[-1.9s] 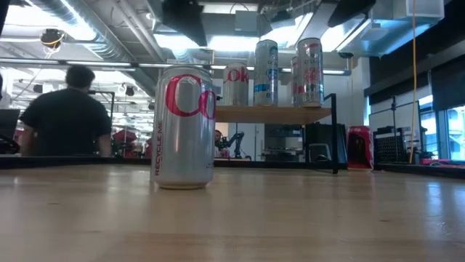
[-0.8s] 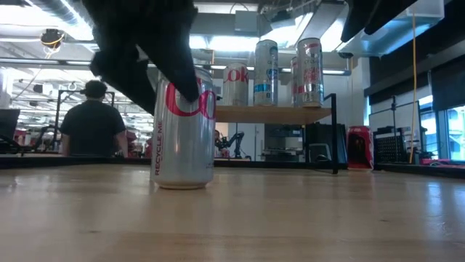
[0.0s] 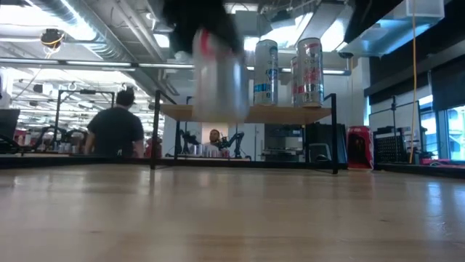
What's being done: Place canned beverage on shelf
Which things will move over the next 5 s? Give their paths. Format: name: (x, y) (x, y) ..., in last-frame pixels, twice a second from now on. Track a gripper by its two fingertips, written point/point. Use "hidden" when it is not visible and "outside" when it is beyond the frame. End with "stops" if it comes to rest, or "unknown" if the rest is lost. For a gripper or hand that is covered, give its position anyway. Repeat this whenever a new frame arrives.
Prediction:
silver Diet Coke can: (220, 76) (233, 26) (235, 51) (236, 75) (236, 80) stops
robot's left gripper: (225, 75)/(236, 58) (236, 28)/(245, 13) (236, 55)/(242, 46) (241, 74)/(243, 66) (243, 73)/(245, 66) (245, 48)/(250, 40) (258, 6)/outside outside outside outside outside
robot's right gripper: (362, 29)/(347, 42) (379, 10)/(362, 27) (356, 37)/(356, 43) (351, 45)/(356, 50) (351, 44)/(357, 50) (351, 44)/(357, 50) (356, 26)/(361, 46) outside outside outside outside

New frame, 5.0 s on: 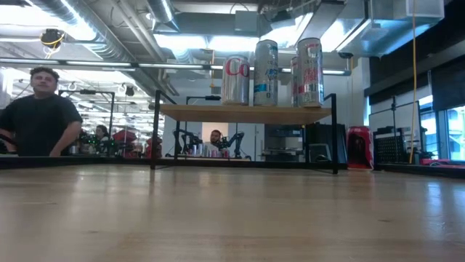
red Coca-Cola can: hidden hidden (324, 16) (306, 65) (287, 112) (276, 130) stops
robot's left gripper: outside outside outside outside outside outside outside (237, 17)/outside (252, 69)/(298, 48) (255, 100)/(304, 82) (254, 119)/(295, 109)
robot's right gripper: outside outside outside (307, 41)/(316, 64) (288, 94)/(301, 105) (273, 97)/(291, 113) outside/(333, 16) (449, 40)/(416, 63) (455, 51)/(425, 74) (452, 49)/(421, 72) (446, 50)/(417, 71)

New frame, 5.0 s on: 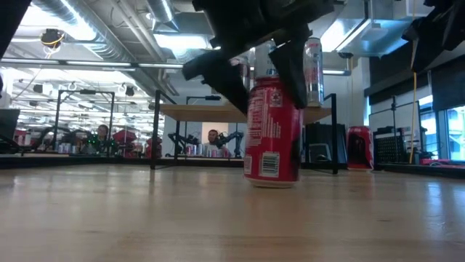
red Coca-Cola can: (274, 132) (284, 118) (281, 105) (303, 118) (310, 121) (310, 121) (310, 121) (305, 120) (329, 117) (306, 109) (308, 119)
robot's left gripper: (254, 119)/(295, 109) (289, 105)/(291, 79) (302, 86)/(258, 61) (308, 73)/(288, 47) (291, 15)/outside (259, 59)/(325, 16) (266, 92)/(338, 54) (274, 111)/(340, 83) (342, 94)/(374, 45) (327, 92)/(295, 52) (330, 105)/(297, 67)
robot's right gripper: (446, 50)/(417, 71) (446, 48)/(416, 70) (437, 36)/(408, 63) (440, 34)/(409, 62) (444, 35)/(412, 63) (444, 35)/(412, 63) (444, 35)/(411, 63) (439, 37)/(408, 63) (439, 37)/(408, 63) (440, 35)/(409, 63) (440, 34)/(411, 63)

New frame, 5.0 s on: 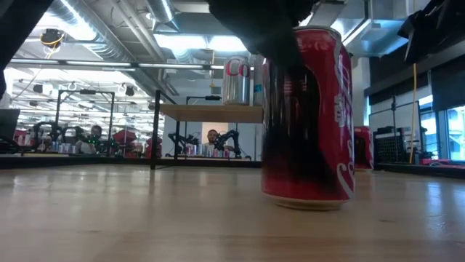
red Coca-Cola can: (308, 119) (315, 119) (315, 119) (319, 118) (323, 118) (311, 59) (262, 28) (226, 39) (214, 65) (205, 85) (206, 84)
robot's left gripper: (330, 105)/(297, 67) (334, 27)/outside (267, 23)/outside (285, 62)/(361, 13) (285, 101)/(364, 60) (298, 90)/(347, 65) (257, 4)/outside (205, 28)/(212, 19) (204, 71)/(206, 62) (207, 81)/(209, 70) (212, 73)/(216, 63)
robot's right gripper: (440, 34)/(411, 63) (445, 33)/(412, 62) (445, 35)/(412, 63) (444, 36)/(411, 63) (439, 37)/(408, 63) (439, 37)/(407, 63) (398, 11)/(377, 38) (356, 31)/(354, 47) (348, 38)/(353, 54) (347, 37)/(354, 54) (352, 48)/(363, 59)

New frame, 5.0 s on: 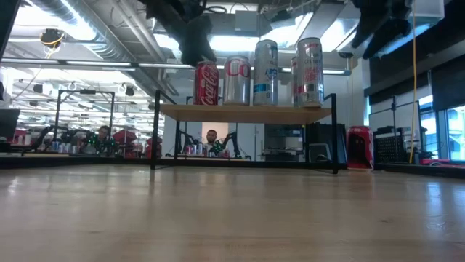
red Coca-Cola can: (360, 148) (360, 148) (360, 148) (360, 148) (360, 148) (355, 148) (355, 148) (355, 148) (355, 148) (357, 149) (365, 156)
robot's left gripper: (212, 73)/(216, 63) (211, 57)/(216, 46) (211, 57)/(217, 45) (214, 56)/(219, 43) stops
robot's right gripper: (352, 48)/(363, 59) (358, 85)/(380, 86) (350, 107)/(373, 110) (347, 125)/(371, 126) (349, 139)/(370, 137) (361, 130)/(371, 129) (350, 112)/(361, 113) (343, 122)/(370, 120) (344, 139)/(368, 136) (354, 136)/(367, 134) (363, 116)/(370, 115)

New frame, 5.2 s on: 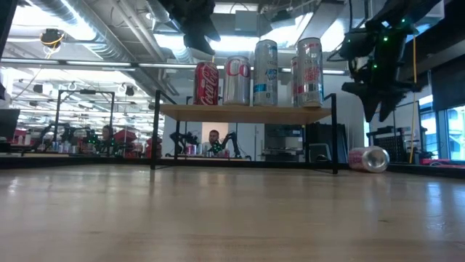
red Coca-Cola can: (368, 159) (348, 159) (353, 159) (357, 159) (356, 159) (356, 159) (355, 159) (360, 136) (365, 108) (367, 53) (367, 12)
robot's left gripper: (216, 55)/(220, 43) (216, 55)/(220, 43) (216, 55)/(220, 43) (216, 55)/(220, 43) (217, 54)/(222, 43) (216, 54)/(221, 44) (216, 54)/(221, 44) (216, 54)/(221, 44) (216, 55)/(222, 43) (220, 51)/(226, 38) (258, 4)/outside
robot's right gripper: (367, 121)/(378, 121) (343, 138)/(363, 140) (345, 151)/(366, 151) (345, 156)/(365, 157) (346, 156)/(366, 156) (342, 157)/(369, 159) (346, 162)/(368, 161) (352, 150)/(371, 150) (360, 111)/(379, 116) (362, 59)/(374, 75) outside/(377, 7)

